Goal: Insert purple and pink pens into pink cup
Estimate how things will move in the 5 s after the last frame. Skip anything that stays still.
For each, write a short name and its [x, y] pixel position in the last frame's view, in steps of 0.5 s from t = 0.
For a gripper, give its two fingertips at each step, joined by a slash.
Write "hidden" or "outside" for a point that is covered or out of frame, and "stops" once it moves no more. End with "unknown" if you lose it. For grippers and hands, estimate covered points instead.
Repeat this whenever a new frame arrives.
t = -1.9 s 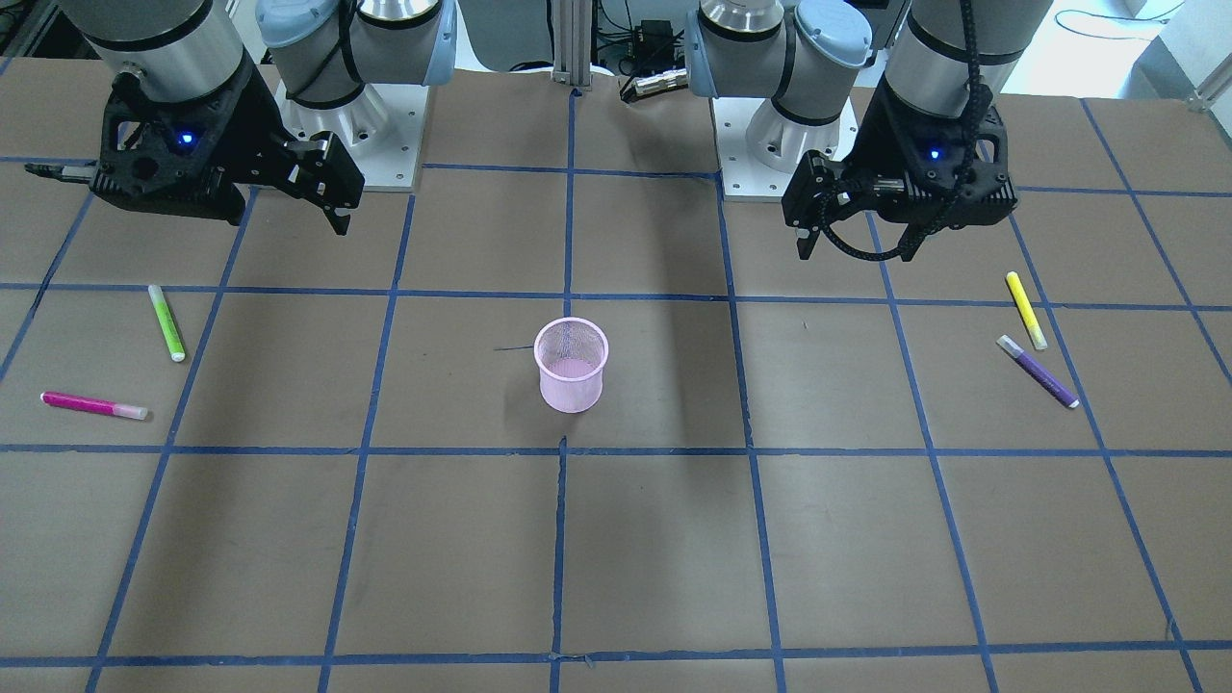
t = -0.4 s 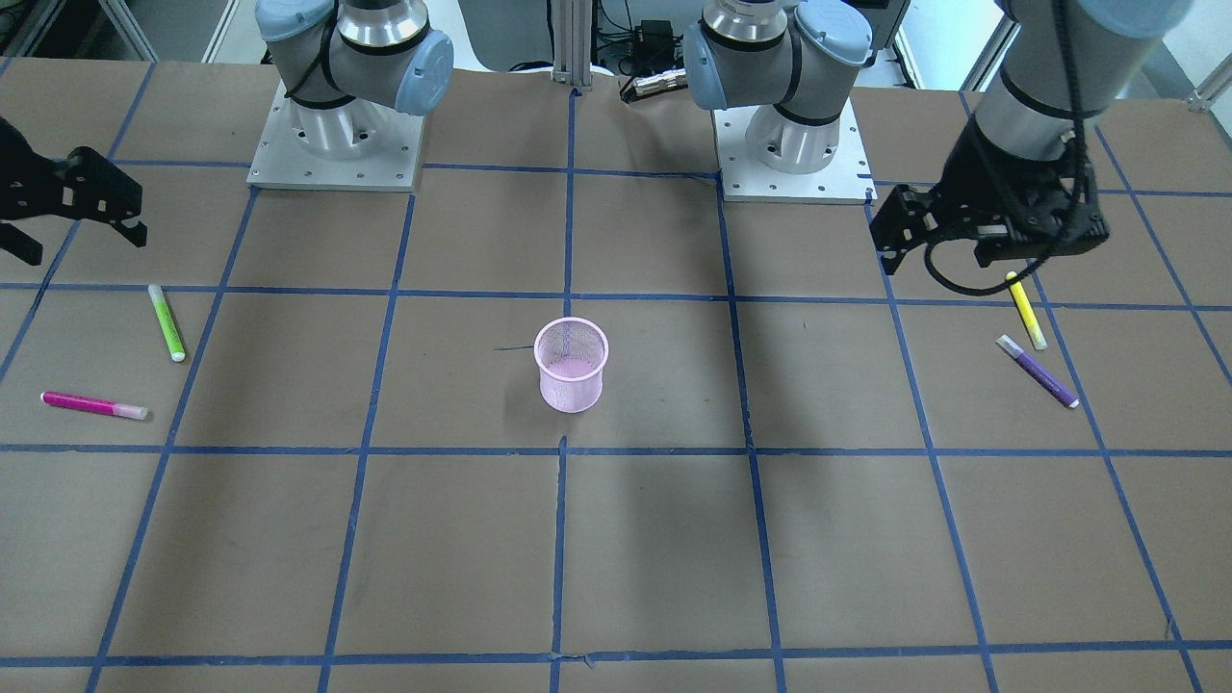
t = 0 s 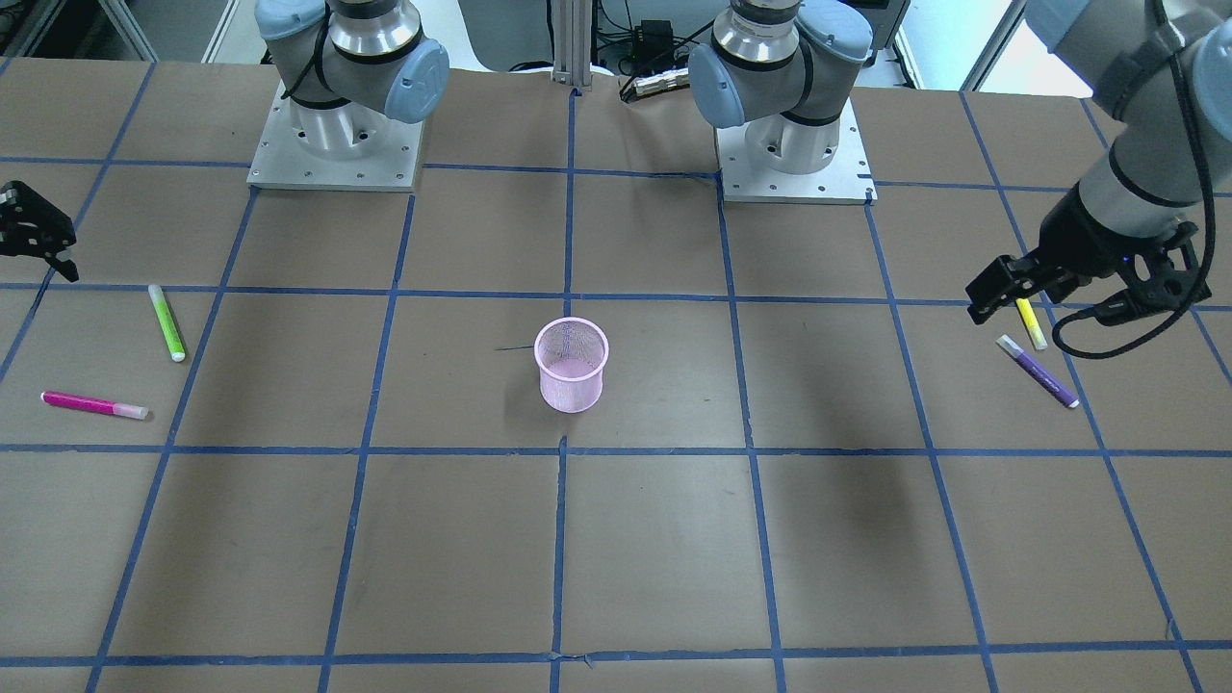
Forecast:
pink pen: [94, 406] [94, 406] [94, 406] [94, 406] [94, 406] [90, 402] [87, 399] [75, 391] [74, 380] [145, 378] [286, 360]
purple pen: [1038, 372] [1038, 372] [1038, 372] [1038, 372] [1038, 372] [1038, 372] [1039, 372] [1050, 372] [1076, 371] [1094, 364] [1096, 333]
robot's left gripper: [1046, 299]/[975, 317] [1101, 348]/[1039, 366] [1115, 378]/[1058, 393] [1099, 389]/[1050, 404] [1076, 393]/[1039, 404] [1070, 394]/[1033, 404] [1066, 396]/[1031, 404] [1057, 401]/[1048, 402] [1093, 404]/[1082, 406] [1121, 396]/[1109, 399] [1130, 366]/[1116, 369]
robot's right gripper: [71, 277]/outside [19, 325]/outside [16, 357]/outside [44, 363]/outside [71, 360]/[27, 419] [74, 365]/[33, 422] [72, 384]/[53, 411] [42, 375]/[31, 391] [25, 367]/[13, 385] [117, 365]/[105, 385] [280, 348]/[271, 367]

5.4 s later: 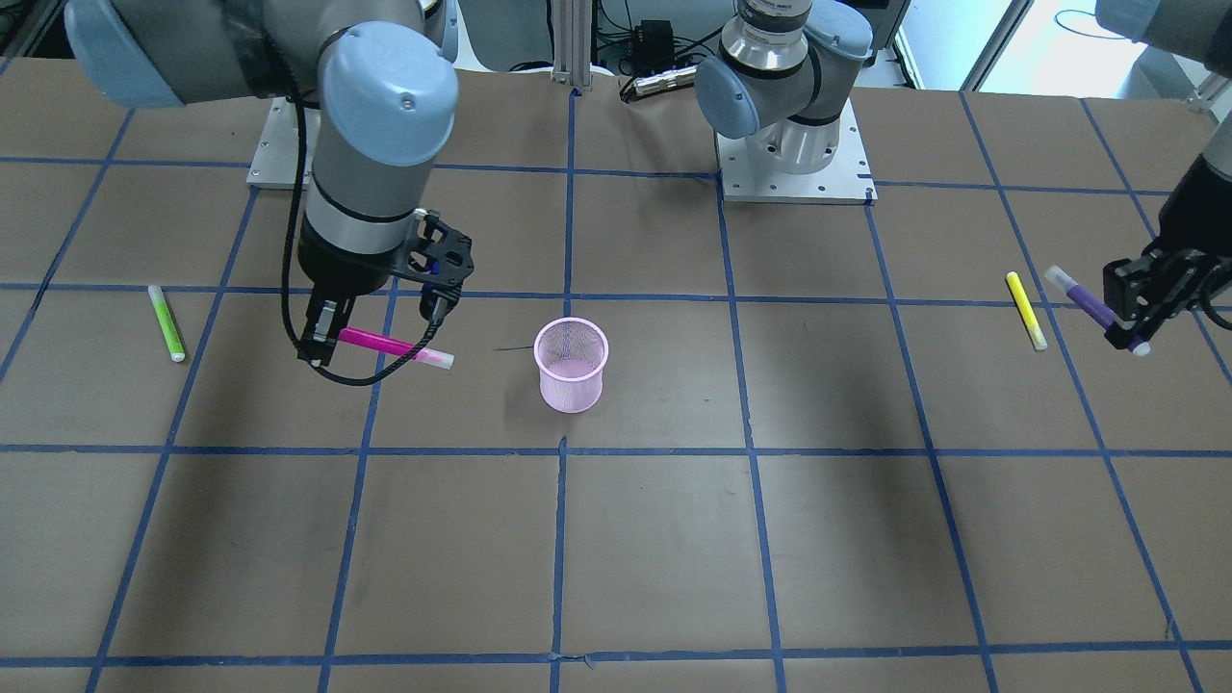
pink pen: [393, 346] [475, 351] [552, 356] [549, 349] [546, 342] [556, 349] [566, 358] stops
purple pen: [1097, 310] [1042, 299] [991, 289] [991, 289] [991, 289] [991, 289] [946, 292] [842, 296] [721, 295] [645, 301] [614, 328]
robot's left gripper: [1117, 336]/[1102, 338] [1062, 322]/[1045, 323] [1014, 324]/[996, 323] [1011, 324]/[994, 324] [1011, 324]/[994, 324] [1012, 324]/[994, 323] [994, 324]/[977, 324] [840, 336]/[823, 335] [698, 322]/[682, 323] [652, 323]/[637, 327] [622, 344]/[607, 348]
robot's right gripper: [350, 319]/[344, 338] [428, 317]/[422, 334] [477, 313]/[472, 330] [490, 297]/[485, 312] [496, 298]/[492, 313] [503, 289]/[494, 325] [480, 285]/[454, 341] [359, 266]/[278, 312] [362, 269]/[265, 288] [336, 285]/[236, 295] [292, 262]/[188, 264]

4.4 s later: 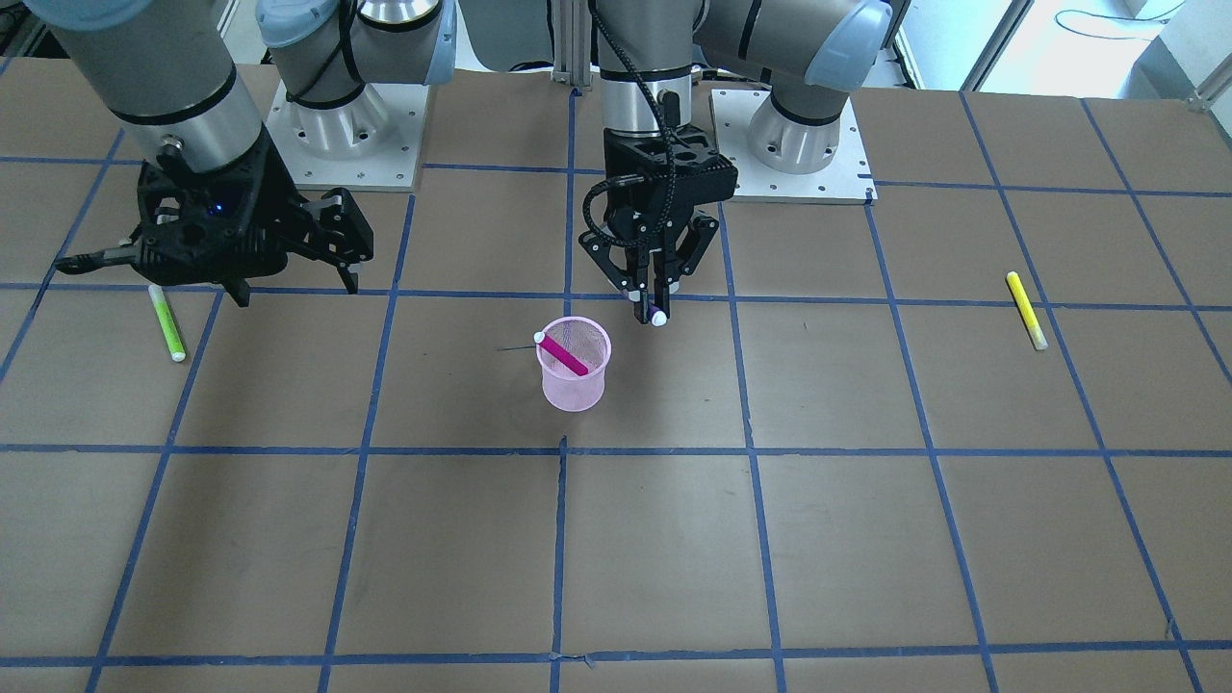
purple pen: [651, 296] [619, 323] [598, 342] [596, 346] [593, 350] [584, 355] [576, 362] stops
robot's left gripper: [657, 319]/[642, 323] [625, 342]/[610, 346] [614, 361]/[600, 366] [612, 368]/[598, 372] [611, 366]/[596, 369] [605, 367]/[590, 371] [616, 363]/[580, 373] [632, 347]/[554, 363] [683, 312]/[596, 324] [808, 260]/[716, 259] [883, 234]/[789, 229]
robot's right gripper: [347, 286]/[247, 297] [294, 268]/[190, 271] [295, 237]/[194, 235] [313, 221]/[218, 211] [338, 222]/[245, 212] stops

